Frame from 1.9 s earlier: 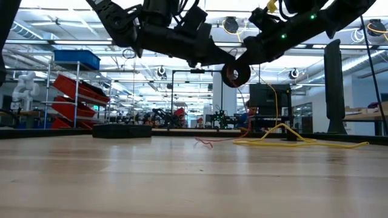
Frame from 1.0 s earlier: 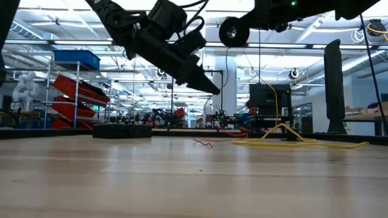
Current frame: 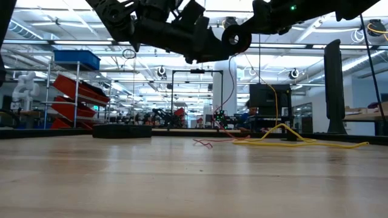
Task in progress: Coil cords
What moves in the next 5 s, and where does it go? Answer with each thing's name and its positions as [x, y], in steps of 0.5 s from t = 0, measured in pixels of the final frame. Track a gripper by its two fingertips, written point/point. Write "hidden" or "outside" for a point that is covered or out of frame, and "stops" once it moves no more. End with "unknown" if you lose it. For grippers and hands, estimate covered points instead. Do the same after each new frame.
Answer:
black spool: [236, 39] [234, 34] [231, 34] [231, 40] [235, 49] [237, 55] [235, 45] [233, 36] [235, 41] [239, 40] [250, 15]
red cord: [224, 117] [224, 117] [223, 116] [222, 117] [221, 118] [218, 118] [219, 117] [220, 116] [218, 116] [211, 118] [214, 114]
robot's left gripper: [229, 56]/[234, 53] [227, 57]/[232, 54] [228, 55]/[232, 52] [231, 52]/[231, 52] [235, 39]/[235, 39] [213, 60]/[213, 60] [217, 82]/[217, 82] [236, 59]/[236, 59] [234, 35]/[234, 35] [194, 67]/[194, 67] [206, 92]/[207, 92]
robot's right gripper: [239, 30]/[239, 30] [237, 26]/[237, 26] [233, 27]/[233, 27] [232, 29]/[232, 29] [238, 45]/[238, 45] [238, 46]/[238, 46] [232, 21]/[232, 21] [235, 25]/[235, 25] [238, 45]/[238, 45] [240, 36]/[240, 36] [252, 7]/[252, 7]

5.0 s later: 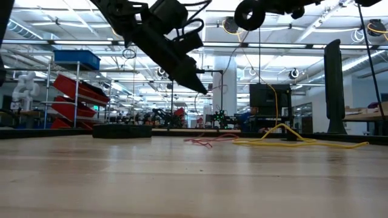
black spool: [250, 15] [251, 13] [249, 12] [249, 17] [248, 22] [249, 39] [253, 36] [253, 19] [246, 24] [249, 51] [252, 47]
red cord: [214, 114] [240, 112] [243, 109] [243, 108] [244, 108] [243, 109] [238, 111] [232, 110] [241, 110] [236, 113] [224, 113]
robot's left gripper: [206, 92]/[207, 92] [228, 48]/[231, 46] [252, 42]/[257, 36] [256, 34]/[262, 27] [259, 35]/[260, 34] [262, 31]/[262, 31] [242, 39]/[242, 39] [241, 68]/[241, 68] [262, 55]/[262, 55] [252, 46]/[252, 46] [220, 50]/[220, 50]
robot's right gripper: [252, 7]/[252, 7] [254, 5]/[254, 5] [252, 4]/[252, 4] [245, 7]/[245, 7] [245, 11]/[245, 11] [249, 32]/[249, 32] [257, 30]/[257, 30] [254, 10]/[254, 10] [246, 17]/[246, 17] [249, 43]/[249, 43] [253, 53]/[253, 53]

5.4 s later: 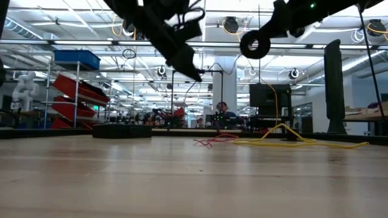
black spool: [255, 44] [255, 36] [255, 28] [255, 21] [254, 22] [254, 27] [256, 44] [260, 43] [258, 23] [253, 29] [258, 53]
red cord: [215, 113] [217, 115] [219, 117] [221, 119] [221, 119] [221, 118] [220, 118] [214, 118] [217, 120] [224, 118] [218, 117]
robot's left gripper: [200, 81]/[200, 81] [213, 86]/[214, 86] [243, 47]/[248, 42] [252, 53]/[258, 48] [255, 49]/[257, 47] [259, 46]/[259, 46] [262, 35]/[262, 35] [228, 41]/[228, 41] [230, 71]/[230, 71] [263, 68]/[263, 68] [252, 22]/[252, 22]
robot's right gripper: [255, 36]/[255, 36] [260, 19]/[260, 19] [257, 14]/[257, 14] [256, 14]/[256, 14] [256, 15]/[256, 15] [253, 19]/[253, 19] [256, 40]/[256, 40] [260, 36]/[260, 36] [259, 11]/[259, 11] [253, 24]/[253, 24] [257, 44]/[257, 44]

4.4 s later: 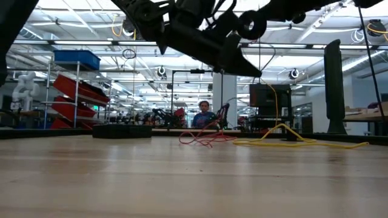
black spool: [252, 25] [257, 48] [259, 52] [261, 46] [260, 34] [258, 25] [253, 22] [252, 25] [251, 29] [254, 37] [263, 49]
red cord: [225, 119] [219, 118] [213, 116] [208, 116] [221, 121] [235, 116] [237, 114] [236, 114] [236, 113] [233, 112] [229, 113]
robot's left gripper: [260, 73]/[260, 73] [256, 34]/[256, 34] [223, 16]/[223, 16] [191, 72]/[191, 72] [207, 92]/[208, 93] [242, 48]/[246, 43] [256, 45]/[261, 39] [258, 49]/[264, 44] [263, 46]/[263, 46] [268, 37]/[268, 37] [262, 34]/[262, 34]
robot's right gripper: [253, 18]/[253, 18] [257, 41]/[257, 41] [260, 50]/[260, 50] [261, 36]/[261, 36] [261, 26]/[261, 26] [259, 17]/[259, 17] [255, 17]/[255, 17] [248, 15]/[248, 15] [248, 16]/[248, 16] [256, 36]/[256, 36] [263, 49]/[263, 49]

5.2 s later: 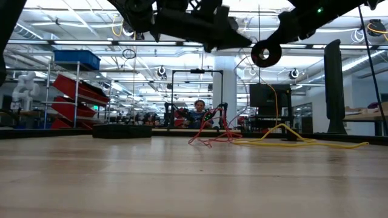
black spool: [266, 53] [259, 31] [250, 24] [249, 52] [254, 61] [259, 57] [265, 53] [270, 49] [270, 48] [264, 35] [263, 33]
red cord: [227, 113] [224, 115] [233, 117] [236, 116] [224, 115] [223, 115] [222, 116] [221, 116] [235, 128] [232, 125] [232, 125]
robot's left gripper: [250, 44]/[250, 44] [241, 73]/[241, 73] [263, 71]/[263, 71] [273, 60]/[273, 60] [245, 46]/[245, 46] [222, 50]/[222, 50] [211, 63]/[211, 63] [213, 84]/[213, 85] [227, 68]/[229, 67] [257, 54]/[262, 46] [257, 55]/[262, 45]
robot's right gripper: [265, 44]/[265, 44] [259, 23]/[259, 23] [251, 18]/[251, 18] [249, 44]/[249, 44] [253, 52]/[253, 52] [265, 53]/[265, 53] [267, 52]/[267, 52] [269, 42]/[269, 42] [269, 40]/[269, 40] [263, 27]/[263, 27] [263, 26]/[263, 26]

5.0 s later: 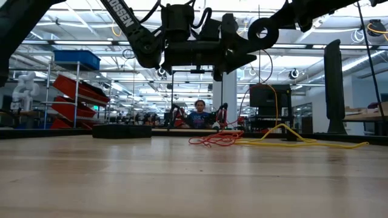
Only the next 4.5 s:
black spool: [263, 33] [259, 35] [255, 36] [256, 36] [253, 42] [255, 56] [262, 51] [259, 36] [252, 43] [258, 53]
red cord: [232, 125] [232, 125] [232, 125] [230, 126] [231, 125] [229, 124] [225, 124] [224, 123] [231, 122] [225, 121]
robot's left gripper: [257, 55]/[262, 45] [260, 58]/[264, 50] [260, 58]/[264, 53] [259, 61]/[259, 60] [268, 51]/[268, 51] [270, 47]/[270, 47] [244, 53]/[244, 53] [246, 79]/[246, 79] [273, 60]/[273, 60] [254, 40]/[254, 40]
robot's right gripper: [263, 26]/[263, 26] [254, 25]/[254, 25] [255, 29]/[255, 29] [255, 29]/[255, 29] [251, 32]/[251, 32] [254, 52]/[254, 52] [264, 43]/[264, 43] [257, 15]/[257, 15] [246, 35]/[246, 35] [256, 49]/[256, 49]

